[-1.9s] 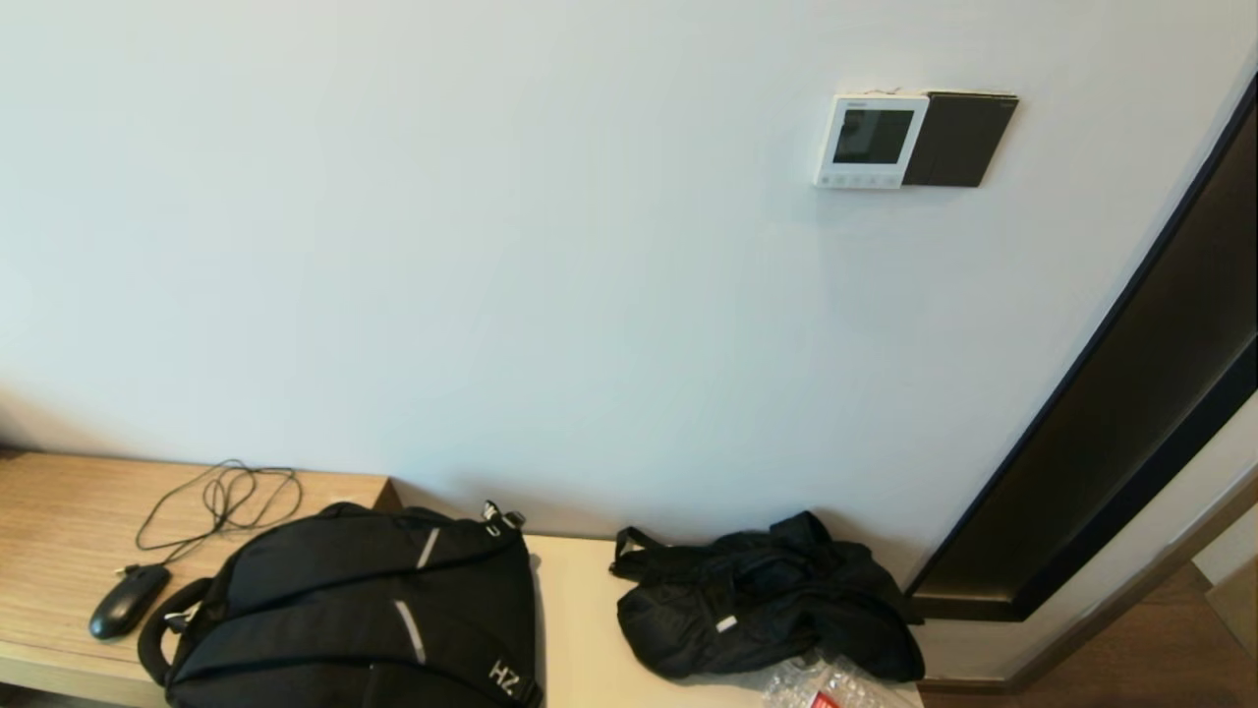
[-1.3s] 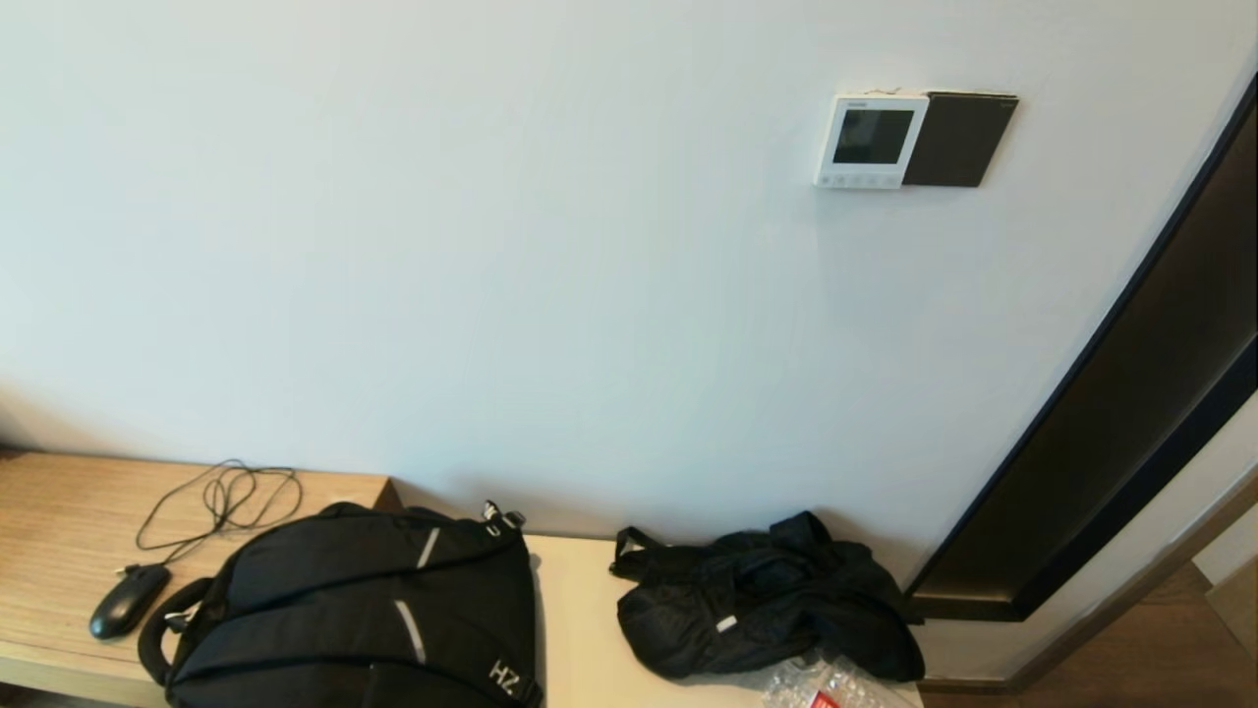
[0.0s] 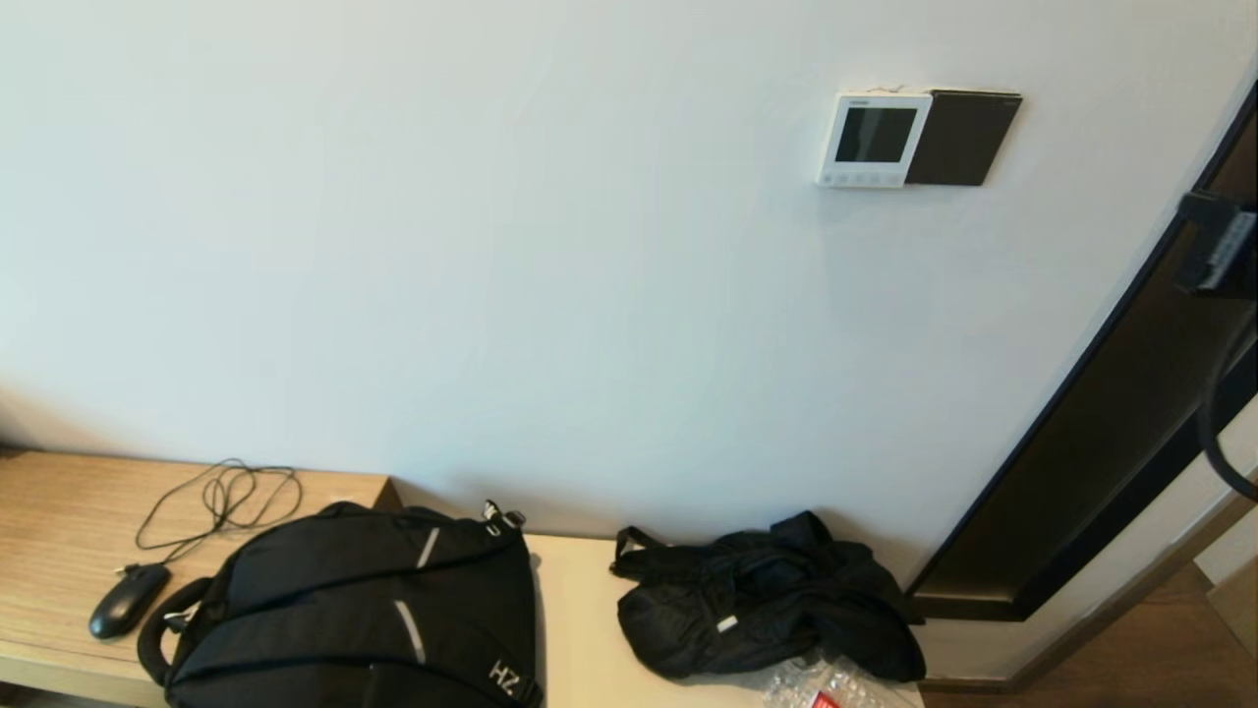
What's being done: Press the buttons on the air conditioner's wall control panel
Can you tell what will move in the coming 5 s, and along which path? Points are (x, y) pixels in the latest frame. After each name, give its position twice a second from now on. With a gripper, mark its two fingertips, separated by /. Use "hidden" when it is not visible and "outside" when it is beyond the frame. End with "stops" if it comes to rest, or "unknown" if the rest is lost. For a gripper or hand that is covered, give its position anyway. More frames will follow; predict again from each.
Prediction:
robot's right gripper: (1187, 189)/(1192, 189) (990, 156)/(994, 156) (913, 168)/(917, 168) (899, 180)/(903, 180) (896, 169)/(899, 169) (893, 172)/(897, 172) (890, 178)/(894, 177) (856, 168)/(859, 168) (832, 165)/(836, 165) (828, 169)/(832, 169) (828, 175)/(832, 174)

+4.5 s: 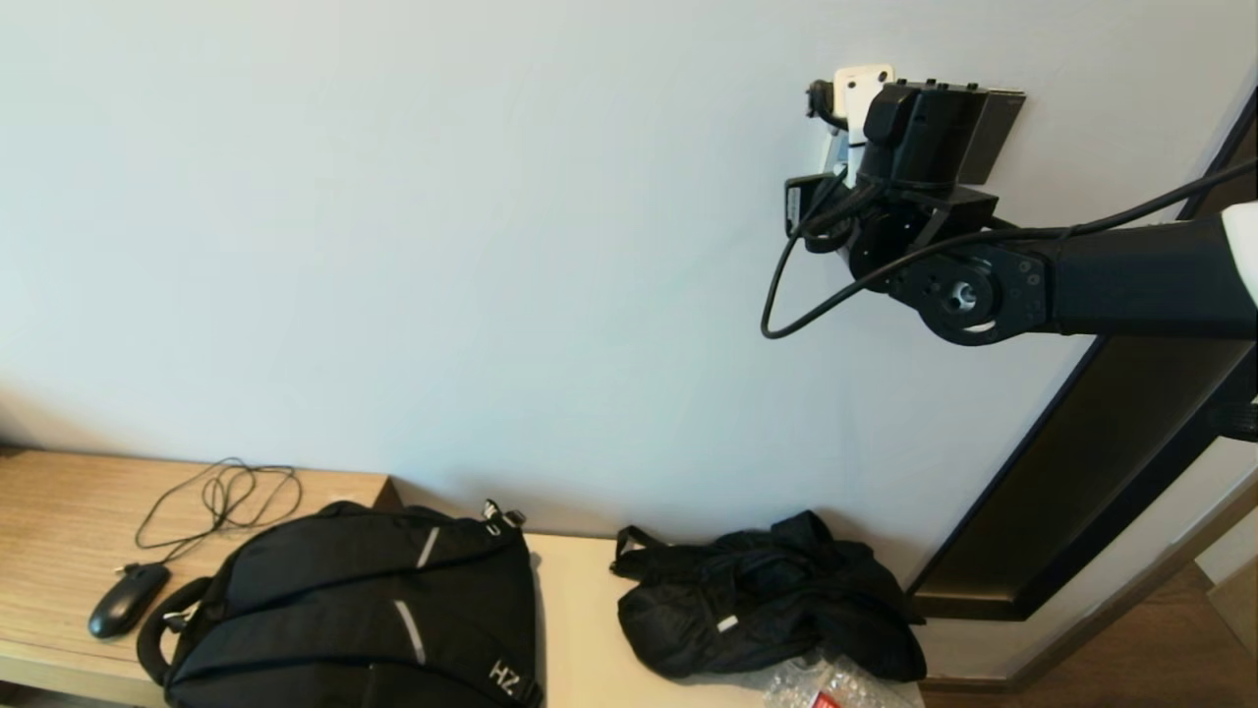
robot's right gripper: (828, 169)/(831, 169) (829, 175)/(832, 175) (829, 171)/(832, 170) (836, 169)/(840, 169) (868, 163)/(872, 163) (892, 174)/(895, 174) (881, 180)/(884, 179) (880, 170)/(883, 170) (872, 177)/(875, 176) stops

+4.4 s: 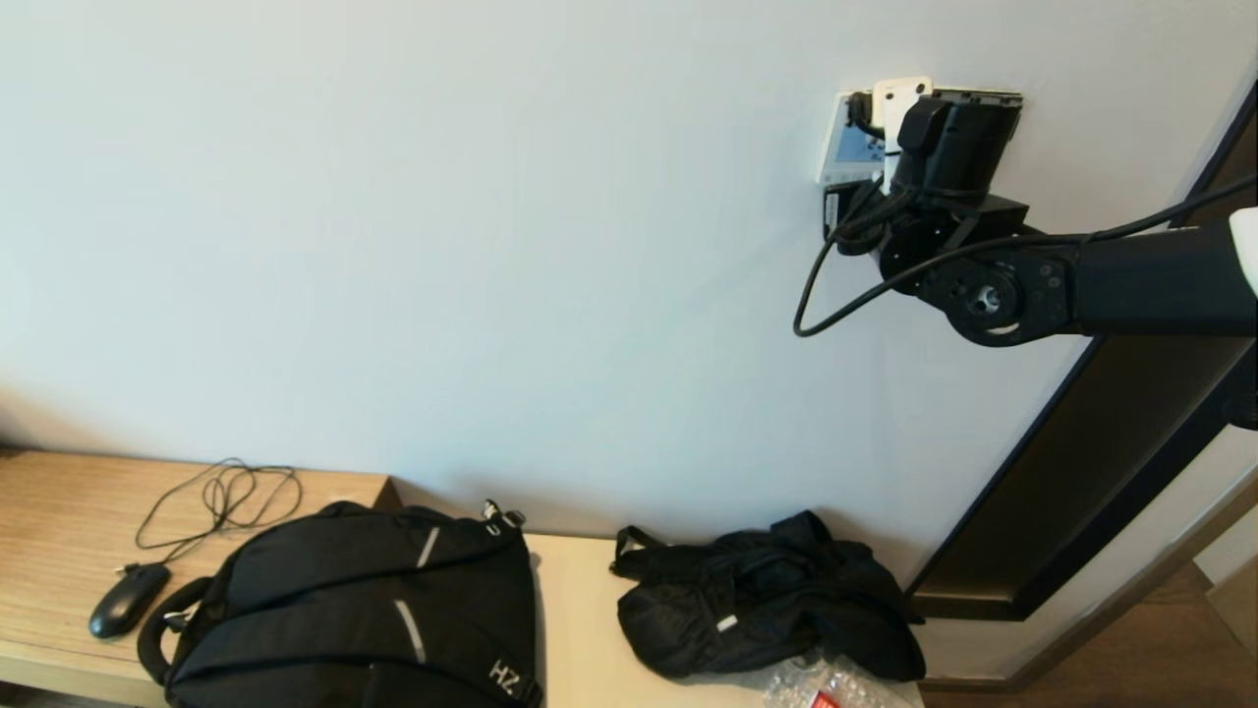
robot's right gripper: (872, 176)/(876, 176) (872, 181)/(876, 180) (871, 177)/(875, 176) (886, 175)/(889, 175) (955, 157)/(959, 156) (1192, 182)/(1198, 182) outside outside outside outside outside

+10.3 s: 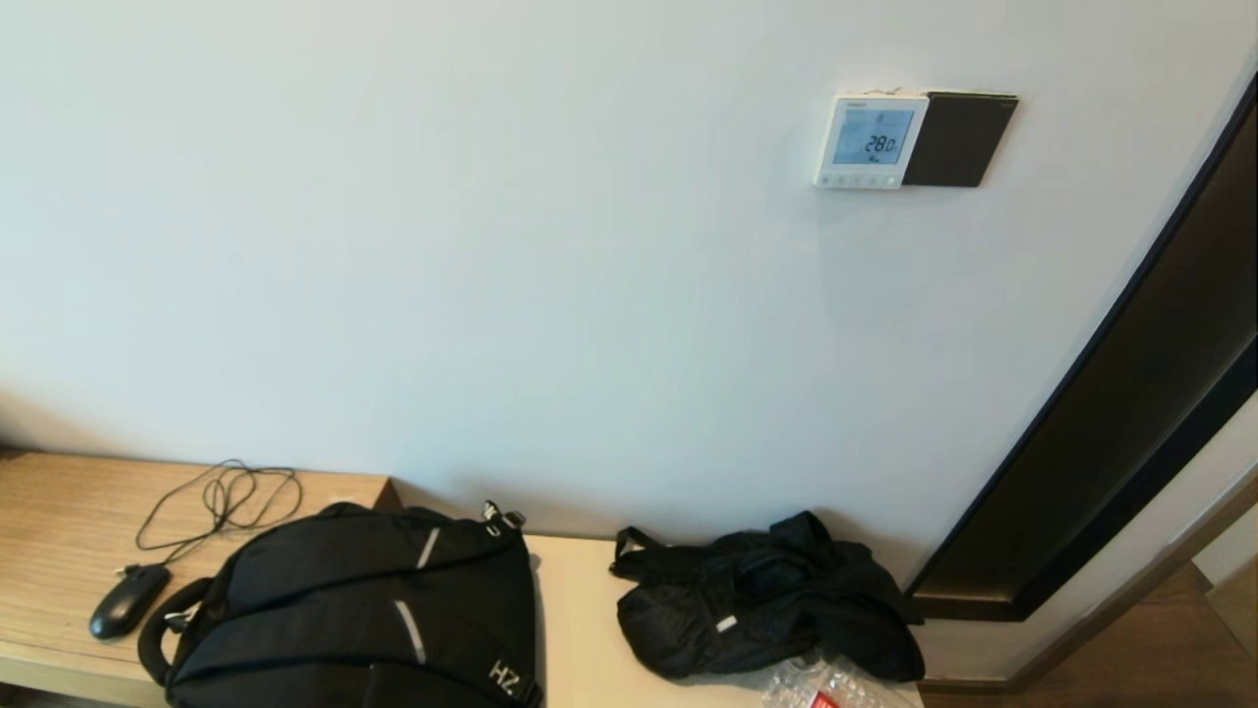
robot's right gripper: outside outside outside outside outside (1250, 262)/(1256, 262) (1085, 204)/(1090, 204) (982, 185)/(986, 185) (934, 172)/(938, 172) (918, 174)/(921, 173) (908, 160)/(912, 160)

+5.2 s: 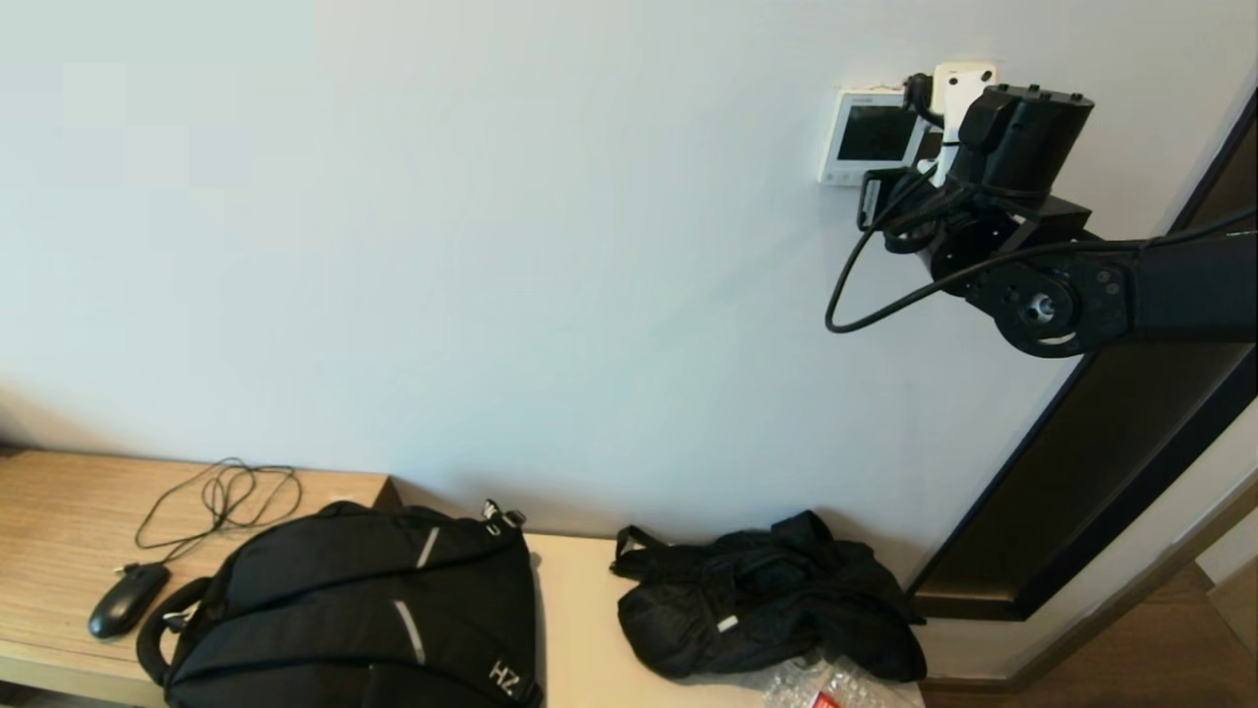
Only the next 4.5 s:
robot's right gripper: (904, 162)/(908, 162) (895, 175)/(899, 175) (891, 181)/(895, 181) (906, 180)/(910, 180) (1019, 197)/(1024, 197) (1198, 361)/(1204, 361) outside outside outside outside

